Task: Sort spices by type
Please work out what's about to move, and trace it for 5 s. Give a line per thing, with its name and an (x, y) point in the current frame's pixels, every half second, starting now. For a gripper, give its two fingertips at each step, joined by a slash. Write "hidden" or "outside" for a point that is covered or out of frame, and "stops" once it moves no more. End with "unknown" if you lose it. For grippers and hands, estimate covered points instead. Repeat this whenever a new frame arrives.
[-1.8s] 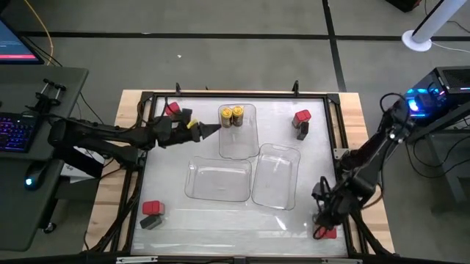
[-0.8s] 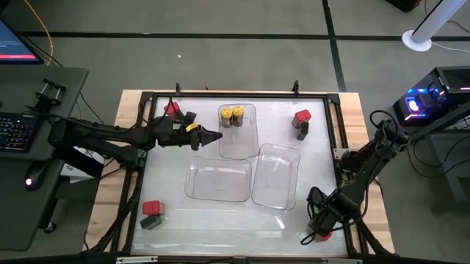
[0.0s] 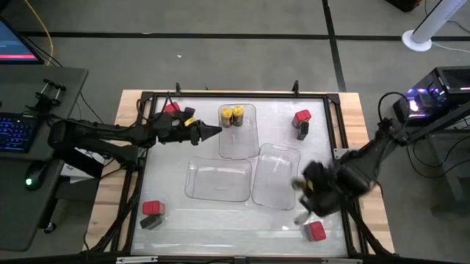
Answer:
yellow-lidded spice jar: (305, 186) (261, 128) (250, 120) (246, 122) (236, 133) (242, 140) stops
robot's left gripper: (222, 130)/(222, 130) (203, 137)/(202, 138) (180, 138)/(180, 138) (186, 121)/(186, 121) (193, 118)/(193, 118) (193, 115)/(193, 115) (194, 117)/(195, 118) stops
robot's right gripper: (305, 188)/(313, 179) (260, 128)/(268, 121) (250, 123)/(258, 118) (252, 121)/(260, 114) (246, 119)/(254, 111) (237, 131)/(245, 127) (228, 133)/(238, 133) (228, 131)/(237, 131) (228, 131)/(237, 130) (225, 135)/(239, 130) (219, 134)/(234, 131)

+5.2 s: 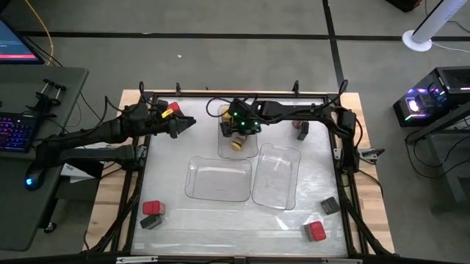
robot's left gripper: (194, 118)/(196, 121) (194, 119)/(196, 121) (194, 123)/(196, 126) (194, 124)/(196, 127) (193, 126)/(195, 129) stops
robot's right gripper: (223, 134)/(239, 133) (230, 134)/(247, 136) (232, 134)/(249, 139) (232, 133)/(248, 139) (237, 134)/(250, 141) (243, 137)/(247, 139) (242, 138)/(243, 138) (233, 136)/(241, 138) (227, 132)/(238, 136) (225, 138)/(235, 141) (230, 141)/(236, 142)

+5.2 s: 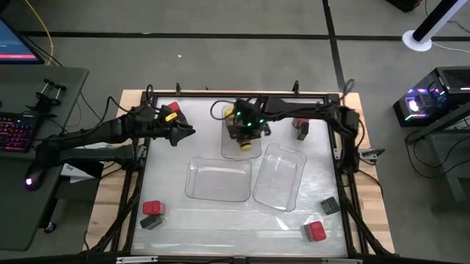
yellow-lidded spice jar: (244, 139) (258, 137) (276, 139) (258, 138) (231, 128) (219, 121) (217, 122) (207, 115) (203, 98) (206, 80) (211, 66)
robot's left gripper: (193, 127)/(195, 131) (216, 128)/(216, 136) (236, 123)/(235, 133) (223, 127)/(223, 137) (208, 122)/(210, 130) (211, 115)/(212, 121) (221, 110)/(221, 120) (217, 106)/(218, 112) (163, 53)/(162, 55) (187, 48)/(184, 47) (203, 48)/(201, 48)
robot's right gripper: (238, 140)/(245, 140) (254, 141)/(259, 139) (269, 146)/(272, 142) (258, 144)/(261, 140) (227, 132)/(228, 129) (216, 127)/(216, 122) (212, 129)/(212, 124) (213, 128)/(213, 119) (216, 84)/(218, 77) (213, 70)/(210, 72) (214, 68)/(211, 69)

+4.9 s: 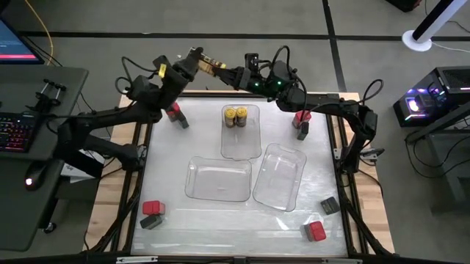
yellow-lidded spice jar: (209, 66) (218, 67) (226, 68) (238, 89) (248, 120) (248, 122) (250, 122) (251, 122) (252, 122) (252, 122) hidden
robot's left gripper: (201, 47)/(199, 47) (205, 49)/(203, 49) (198, 44)/(195, 48) (186, 78)/(192, 84) (194, 91)/(199, 96) (193, 90)/(199, 95) (193, 90)/(199, 95) (193, 90)/(199, 95) (193, 91)/(199, 96) (194, 106)/(200, 113) (191, 117)/(200, 126)
robot's right gripper: (214, 68)/(211, 69) (214, 66)/(212, 67) (219, 64)/(218, 64) (249, 101)/(255, 99) (249, 127)/(257, 123) (251, 120)/(257, 113) (252, 127)/(257, 119) (250, 126)/(258, 116) (248, 123)/(257, 112) (248, 117)/(252, 109) (249, 128)/(249, 128)

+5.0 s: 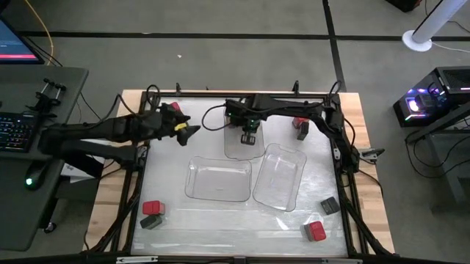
red-lidded spice tin: (154, 208) (154, 208) (154, 208) (154, 208) (154, 208) (154, 208) (162, 198) (171, 186) (174, 180) (177, 174) (177, 174)
robot's left gripper: (191, 117)/(200, 126) (189, 116)/(199, 124) (189, 116)/(199, 125) (183, 151)/(191, 159) (155, 196)/(160, 211) (146, 213)/(146, 214) (153, 206)/(153, 206) (170, 179)/(170, 179) (172, 171)/(172, 173) (175, 164)/(172, 178) (177, 161)/(172, 176)
robot's right gripper: (249, 128)/(249, 128) (250, 119)/(250, 119) (249, 119)/(249, 119) (248, 120)/(248, 120) (247, 121)/(247, 121) (247, 121)/(247, 121) (245, 120)/(245, 120) (245, 120)/(245, 120) (243, 124)/(243, 124) (248, 143)/(248, 143) (255, 137)/(255, 137)

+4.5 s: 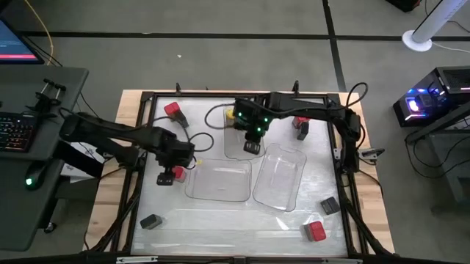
red-lidded spice tin: (177, 174) (177, 174) (178, 175) (178, 176) (179, 176) (179, 175) (179, 167) (181, 156) hidden hidden hidden
robot's left gripper: (175, 164)/(172, 178) (177, 161)/(172, 176) (177, 162)/(174, 177) (180, 162)/(177, 177) (179, 166)/(177, 178) (179, 167)/(177, 180) (169, 161)/(169, 170) (194, 146)/(188, 155) (208, 164)/(199, 167) (202, 175)/(193, 175) (205, 174)/(193, 174)
robot's right gripper: (248, 143)/(248, 143) (255, 137)/(255, 137) (266, 122)/(266, 122) (271, 117)/(271, 117) (271, 117)/(271, 117) (271, 117)/(271, 117) (271, 117)/(271, 117) (270, 115)/(270, 115) (270, 116)/(270, 116) (268, 120)/(268, 120) (263, 120)/(263, 120)

